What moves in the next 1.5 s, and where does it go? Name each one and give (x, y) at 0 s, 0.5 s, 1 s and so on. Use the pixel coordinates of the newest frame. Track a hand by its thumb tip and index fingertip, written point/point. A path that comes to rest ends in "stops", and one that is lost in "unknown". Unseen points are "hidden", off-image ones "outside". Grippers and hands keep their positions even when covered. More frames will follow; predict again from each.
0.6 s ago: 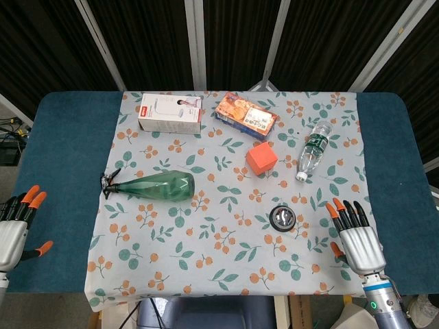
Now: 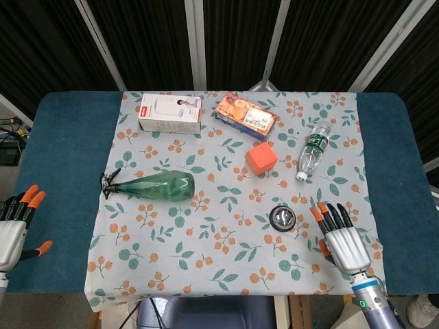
right robot hand: (321, 241)/(311, 208) (299, 239)/(285, 210) stops

